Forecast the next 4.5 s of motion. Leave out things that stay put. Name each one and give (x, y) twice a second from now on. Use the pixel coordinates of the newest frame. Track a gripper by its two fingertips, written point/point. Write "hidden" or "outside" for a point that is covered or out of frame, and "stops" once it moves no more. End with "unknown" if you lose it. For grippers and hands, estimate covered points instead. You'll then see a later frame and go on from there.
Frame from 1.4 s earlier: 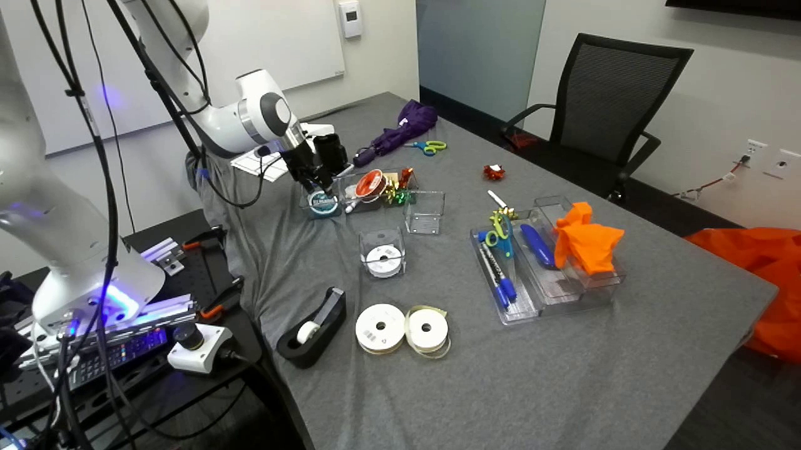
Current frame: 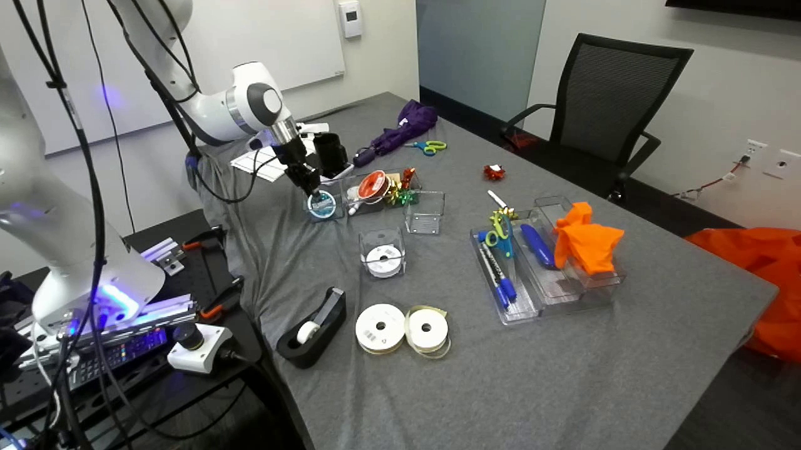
blue ribbon spool: (322, 205) (306, 192) (290, 178) (275, 165) (277, 168) (283, 179) (288, 186) (294, 185) (291, 193) (290, 198)
red ribbon spool: (373, 185) (366, 187) (359, 189) (355, 190) (355, 190) (357, 190) (360, 191) stops
gold, green and red gift bows: (400, 188) (395, 190) (389, 193) (386, 195) (386, 195) (387, 195) (390, 196) stops
gripper: (313, 197)/(319, 198) (287, 192)/(292, 192) (281, 177)/(286, 177) (265, 159)/(271, 159) (265, 163)/(271, 162) (273, 173)/(279, 171) (278, 187)/(284, 185) (284, 182)/(290, 182) (278, 188)/(294, 188) (257, 185)/(283, 187)

